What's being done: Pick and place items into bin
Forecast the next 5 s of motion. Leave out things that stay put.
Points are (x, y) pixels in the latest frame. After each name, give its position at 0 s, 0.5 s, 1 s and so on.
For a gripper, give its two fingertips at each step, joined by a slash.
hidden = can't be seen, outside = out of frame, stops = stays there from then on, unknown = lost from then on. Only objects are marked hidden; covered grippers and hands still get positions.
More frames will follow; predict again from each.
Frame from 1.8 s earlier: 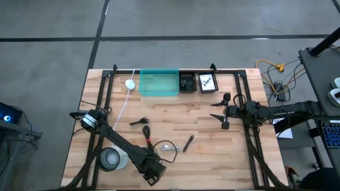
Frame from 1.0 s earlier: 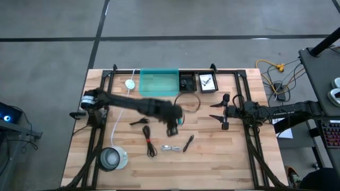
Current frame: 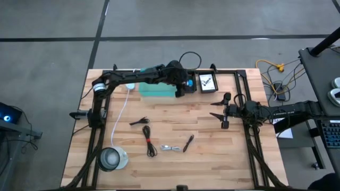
small blue block: (189, 83) (189, 79) (189, 76) (189, 81) stops
robot's left gripper: (188, 81)/(188, 85) (187, 73)/(188, 77) (187, 73)/(188, 78) (187, 73)/(188, 78) (189, 81)/(189, 87) (164, 103)/(165, 108) (144, 111)/(145, 116) (138, 114)/(139, 119) (137, 115)/(138, 120) (140, 115)/(141, 120) (137, 121)/(138, 126)

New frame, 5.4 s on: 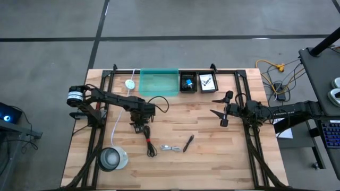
small black cable bundle: (140, 121) hidden hidden (163, 85) (159, 83) (156, 85) (152, 87) stops
robot's left gripper: (138, 121)/(139, 126) (138, 120)/(138, 121) (155, 105)/(155, 106) (160, 81)/(160, 82) (156, 80)/(156, 81) (154, 81)/(154, 82) (155, 77)/(156, 83) (158, 83)/(161, 92) (153, 113)/(160, 117) (145, 129)/(153, 131) (144, 132)/(152, 133)

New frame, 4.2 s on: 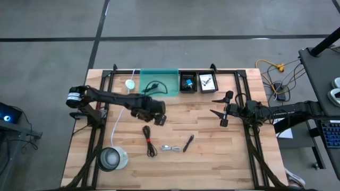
black cable with red tie: (149, 141) (149, 141) (149, 141) (152, 134) (159, 116) (167, 99) (165, 78) (165, 73) (166, 75) (173, 74) (175, 73)
robot's left gripper: (150, 120)/(158, 123) (141, 131)/(150, 132) (143, 133)/(151, 134) (143, 134)/(146, 135) (156, 128)/(156, 129) (170, 96)/(170, 96) (168, 69)/(168, 69) (166, 67)/(166, 68) (165, 64)/(168, 68) (167, 65)/(171, 73) (168, 65)/(173, 73)

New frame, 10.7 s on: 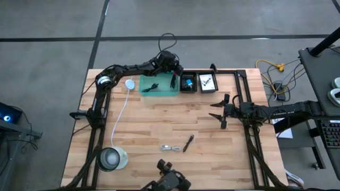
black cable with red tie: (174, 72) (174, 73) (172, 73) (170, 73) (165, 77) (164, 81) (162, 86) (160, 90) stops
robot's left gripper: (175, 62)/(180, 65) (174, 65)/(179, 68) (174, 67)/(177, 68) (176, 67)/(176, 67) (170, 76)/(170, 76) (168, 81)/(169, 85) (175, 94)/(176, 102) (174, 135)/(174, 145) (167, 143)/(168, 152) (167, 145)/(168, 154) (166, 146)/(167, 150)

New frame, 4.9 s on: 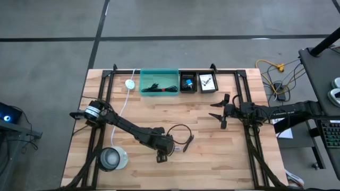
white cable bundle: (171, 148) hidden hidden hidden hidden (164, 88) stops
robot's left gripper: (166, 145)/(167, 151) (170, 148)/(170, 149) (171, 106)/(171, 107) (159, 81)/(160, 84) (169, 93)/(172, 101) (188, 124)/(189, 134) (192, 137)/(193, 147) (189, 136)/(191, 145) (188, 139)/(189, 149) (188, 142)/(188, 150) (184, 145)/(184, 146)

